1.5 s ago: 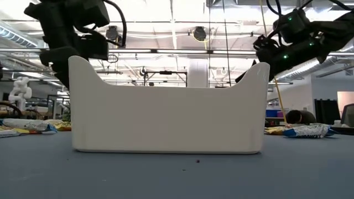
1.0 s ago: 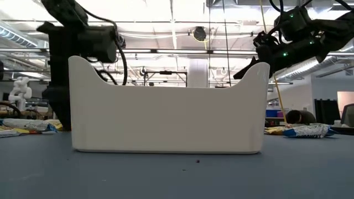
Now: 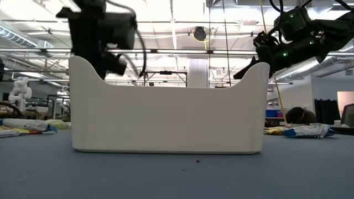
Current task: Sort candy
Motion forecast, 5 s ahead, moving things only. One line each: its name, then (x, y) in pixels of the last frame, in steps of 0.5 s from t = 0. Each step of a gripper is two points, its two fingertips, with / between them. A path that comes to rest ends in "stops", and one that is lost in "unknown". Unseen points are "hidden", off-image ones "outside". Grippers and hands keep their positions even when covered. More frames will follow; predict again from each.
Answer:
white and blue snack bar: (28, 125) (28, 125) (28, 125) (28, 125) (28, 125) (28, 125) (29, 125) (32, 125) (40, 127) (40, 127) (46, 126)
robot's left gripper: (96, 105)/(96, 105) (147, 74)/(147, 74) (171, 99)/(171, 99) (170, 107)/(170, 108) (154, 72)/(154, 73) (102, 70)/(97, 68) (49, 118)/(42, 119) (52, 124)/(43, 126) (55, 120)/(46, 124) (38, 126)/(38, 130) (45, 129)/(44, 132)
robot's right gripper: (234, 77)/(234, 77) (234, 78)/(234, 78) (233, 86)/(233, 86) stops

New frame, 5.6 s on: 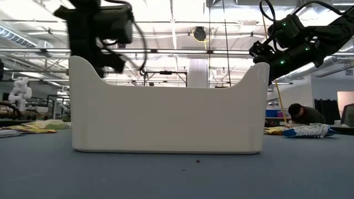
yellow and purple candy packet: (29, 129) (29, 129) (29, 129) (29, 129) (29, 129) (29, 129) (29, 129) (29, 129) (26, 129) (57, 114) (144, 81)
robot's left gripper: (94, 109)/(94, 110) (156, 88)/(157, 88) (167, 104)/(169, 104) (166, 109)/(168, 109) (167, 92)/(170, 93) (141, 83)/(142, 84) (84, 90)/(82, 90) (51, 114)/(43, 114) (31, 130)/(20, 132) (57, 113)/(56, 113) (145, 83)/(145, 83)

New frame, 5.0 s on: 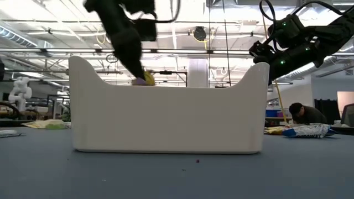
small orange candy packet: hidden hidden hidden hidden hidden hidden hidden hidden (217, 81) (204, 69) (194, 75)
robot's left gripper: (145, 83)/(145, 83) (167, 111)/(167, 111) (169, 111)/(168, 112) (175, 85)/(176, 85) (159, 68)/(159, 65) (147, 62)/(148, 60) (145, 66)/(147, 64) (139, 68)/(141, 67) (137, 73)/(138, 71) (134, 72)/(134, 68) (135, 66)/(135, 63)
robot's right gripper: (233, 88)/(233, 88) (233, 88)/(233, 88) (233, 88)/(233, 88) (254, 98)/(254, 98) (284, 113)/(288, 112) (236, 109)/(243, 110) (223, 124)/(230, 125) (226, 125)/(227, 125) (225, 91)/(225, 91) (204, 60)/(204, 60) (195, 65)/(195, 65)

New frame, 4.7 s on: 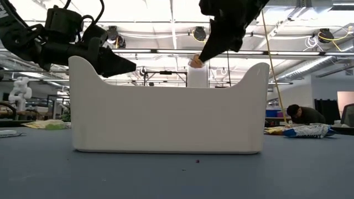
white plastic bin: (168, 115) (168, 115) (169, 115) (170, 115) (170, 115) (170, 115) (170, 115) (170, 115) (170, 115) (154, 114) (129, 113)
small orange candy packet: (196, 61) (192, 83) hidden hidden hidden hidden hidden hidden hidden hidden hidden
yellow candy packet: hidden hidden hidden hidden hidden hidden hidden hidden hidden (280, 90) (185, 79)
robot's right gripper: (201, 61)/(201, 61) (198, 84)/(198, 84) (195, 104)/(196, 105) (221, 45)/(219, 51) outside outside outside outside outside (242, 74)/(242, 75) (179, 74)/(179, 74)

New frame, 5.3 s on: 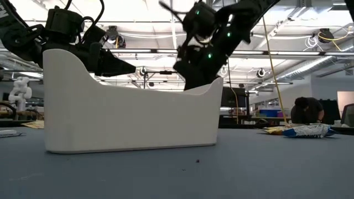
white plastic bin: (129, 113) (129, 113) (129, 113) (127, 113) (130, 113) (147, 109) (162, 111) (165, 113) (165, 113) (162, 111) (161, 111)
robot's left gripper: (135, 70)/(135, 68) (135, 70)/(135, 68) (135, 70)/(135, 68) (135, 70)/(135, 68) (135, 70)/(135, 68) (134, 71)/(135, 69) (134, 71)/(135, 69) (131, 87)/(128, 86) (109, 98)/(109, 98) (99, 93)/(98, 93) (93, 78)/(93, 78)
robot's right gripper: (182, 101)/(182, 101) (171, 80)/(174, 83) (160, 96)/(160, 96) (196, 97)/(196, 97) (179, 86)/(179, 87) (203, 94)/(203, 94) (205, 81)/(205, 81) (211, 64)/(211, 64) (246, 100)/(246, 100) (224, 104)/(224, 104) (230, 103)/(230, 103)

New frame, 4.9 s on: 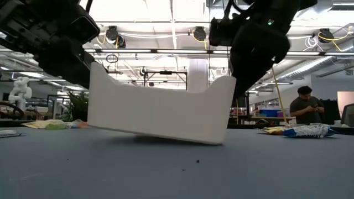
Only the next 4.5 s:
white plastic bin: (160, 109) (165, 116) (171, 116) stops
robot's left gripper: (95, 80)/(94, 79) (88, 93)/(87, 93) (78, 87)/(77, 86) outside (5, 106)/(3, 99) (6, 132)/(11, 130) (16, 136)/(18, 133) (29, 117)/(29, 117) outside outside
robot's right gripper: (226, 104)/(226, 104) (239, 105)/(239, 105) (256, 86)/(256, 86) (266, 69)/(266, 69) (268, 70)/(268, 70) (267, 70)/(267, 70) stops

